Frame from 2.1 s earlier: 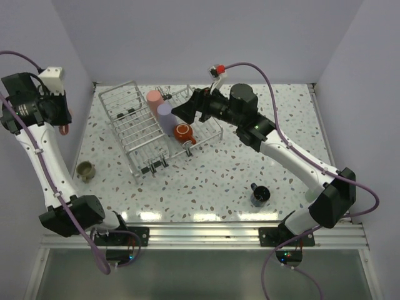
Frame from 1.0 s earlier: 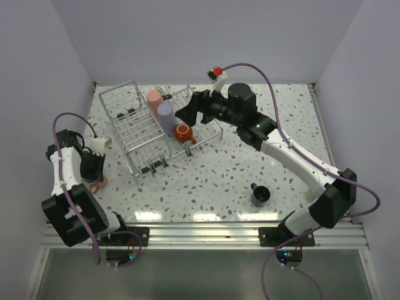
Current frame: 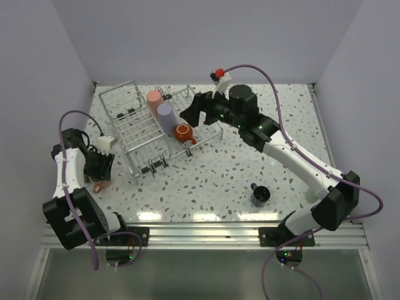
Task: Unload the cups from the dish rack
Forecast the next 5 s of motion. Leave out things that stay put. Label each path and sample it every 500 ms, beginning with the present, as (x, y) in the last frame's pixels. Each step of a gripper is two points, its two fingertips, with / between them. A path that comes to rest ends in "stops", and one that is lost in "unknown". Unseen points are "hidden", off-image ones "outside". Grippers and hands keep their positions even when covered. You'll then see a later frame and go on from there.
glossy orange mug: (184, 133) (184, 133) (184, 133) (184, 133) (184, 130) (191, 119) (194, 103) (193, 95) (196, 102) (198, 100) (198, 97)
robot's left gripper: (102, 176)/(110, 179) (92, 162)/(105, 166) (66, 135)/(93, 142) (65, 127)/(92, 133) (67, 122)/(94, 129) (75, 112)/(101, 120) (98, 99)/(117, 108) (166, 100)/(174, 106) (183, 106)/(189, 104) (188, 106)/(195, 102) (192, 98)/(196, 95)
robot's right gripper: (181, 114)/(198, 107) (189, 128)/(202, 122) (190, 138)/(200, 132) (191, 140)/(196, 137) (192, 138)/(194, 137) (200, 123)/(202, 121) (204, 102)/(207, 101) (204, 99)/(207, 99) (206, 104)/(209, 105) stops

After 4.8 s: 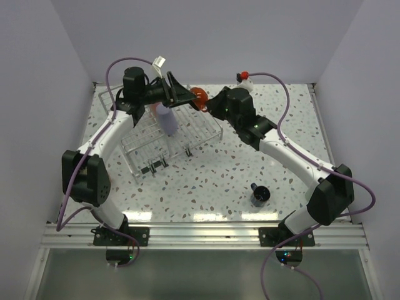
glossy orange mug: (198, 98) (197, 96) (193, 94) (176, 88) (98, 82) hidden (78, 196) hidden hidden hidden hidden
robot's left gripper: (191, 100)/(196, 96) (195, 96)/(198, 93) (200, 96)/(200, 96) (189, 88)/(189, 88) (110, 71)/(111, 71) (67, 145)/(68, 145) (76, 189)/(77, 189) (89, 199)/(90, 199) (90, 198)/(93, 197) (75, 187)/(85, 186) (53, 145)/(67, 145)
robot's right gripper: (207, 102)/(209, 104) (203, 105)/(205, 106) (199, 108)/(201, 109) (204, 98)/(216, 103) (208, 102)/(222, 104) (202, 104)/(216, 104) (202, 105)/(217, 104) (202, 105)/(217, 104) (203, 105)/(218, 103) (203, 105)/(218, 103) (182, 93)/(202, 87)

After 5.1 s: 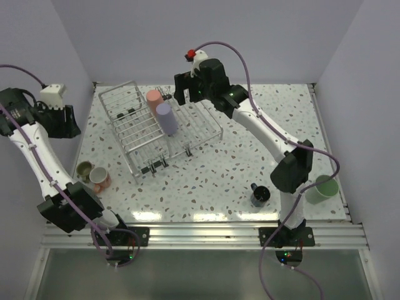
lavender tumbler: (167, 119) (167, 119) (168, 119) (171, 119) (187, 80) (189, 73) (188, 69) (191, 66) (196, 80) (199, 91) (194, 93)
robot's left gripper: (66, 130)/(80, 131) (79, 121)/(92, 122) (81, 122)/(94, 123) (82, 119)/(94, 120) (108, 93)/(118, 97) (171, 82)/(176, 91) (175, 79)/(179, 85) (179, 78)/(179, 78) (182, 91)/(183, 91) (183, 102)/(183, 103) (178, 107)/(178, 108)
robot's right gripper: (175, 96)/(195, 88) (161, 114)/(176, 103) (159, 119)/(173, 110) (162, 118)/(175, 109) (181, 69)/(200, 64) (182, 62)/(197, 62) (185, 63)/(199, 65) (185, 61)/(197, 63) (191, 78)/(208, 79) (199, 95)/(220, 90) (205, 95)/(224, 90)

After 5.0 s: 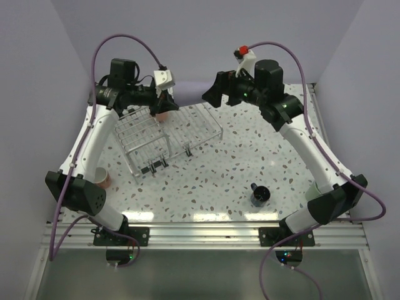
lavender tumbler: (194, 93) (206, 122) (205, 139) (203, 137) (223, 134) (271, 125) (312, 137) (325, 161) (327, 174) (330, 176) hidden
robot's left gripper: (178, 107)/(179, 107) (184, 127)/(184, 127) (185, 144)/(185, 144) (189, 137)/(188, 137) (189, 135)/(188, 136) (197, 114)/(189, 135) (189, 100)/(193, 124) (182, 100)/(190, 123) stops
robot's right gripper: (203, 96)/(222, 90) (201, 73)/(222, 67) (200, 114)/(215, 108) (203, 134)/(214, 129) (210, 131)/(210, 131) (263, 112)/(264, 111) (331, 142)/(332, 142) (340, 166)/(341, 167) (343, 181)/(343, 181) (343, 188)/(344, 189) (337, 194)/(337, 195)

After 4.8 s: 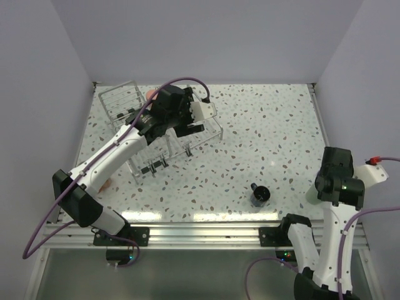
salmon pink tumbler: (157, 105) (157, 105) (157, 105) (157, 105) (157, 105) (158, 106) (163, 105) (178, 89) (196, 76) (200, 83) (202, 91)
robot's left gripper: (182, 101)/(189, 124) (182, 101)/(189, 125) (176, 97)/(185, 120) (156, 70)/(172, 86) (152, 86)/(167, 99) (153, 95)/(165, 105) (157, 95)/(167, 104) (169, 73)/(179, 81) (186, 62)/(193, 71) (188, 68)/(193, 78) (188, 81)/(191, 89)
robot's right gripper: (339, 191)/(339, 192) (334, 189)/(338, 198) (334, 183)/(341, 194) (330, 156)/(346, 173) (325, 152)/(343, 169) (326, 150)/(344, 167) (323, 141)/(341, 157) (290, 101)/(307, 112) (230, 94)/(241, 99) (212, 91)/(220, 97) (210, 92)/(210, 92)

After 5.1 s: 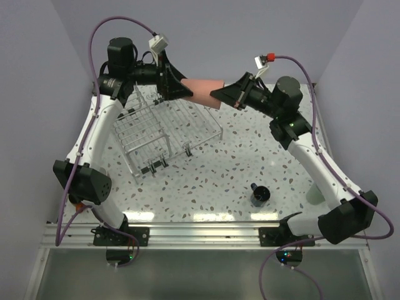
salmon pink tumbler: (202, 92) (280, 111) hidden hidden hidden hidden hidden hidden hidden (328, 185) hidden
robot's left gripper: (189, 81)/(193, 92) (174, 75)/(187, 90) (171, 80)/(185, 94) (173, 84)/(186, 98) (176, 89)/(189, 102) (184, 96)/(196, 109) (189, 103)/(200, 118) (188, 105)/(198, 120) (187, 103)/(197, 120) (180, 100)/(193, 116) (128, 98)/(151, 114)
robot's right gripper: (213, 92)/(213, 92) (276, 103)/(278, 104) (314, 131)/(315, 132) (329, 147)/(331, 148) (332, 160)/(334, 161) (334, 166)/(336, 167) (328, 175)/(330, 176) (324, 174)/(328, 177) (320, 172)/(331, 179) (304, 154)/(331, 166) (283, 126)/(308, 129)

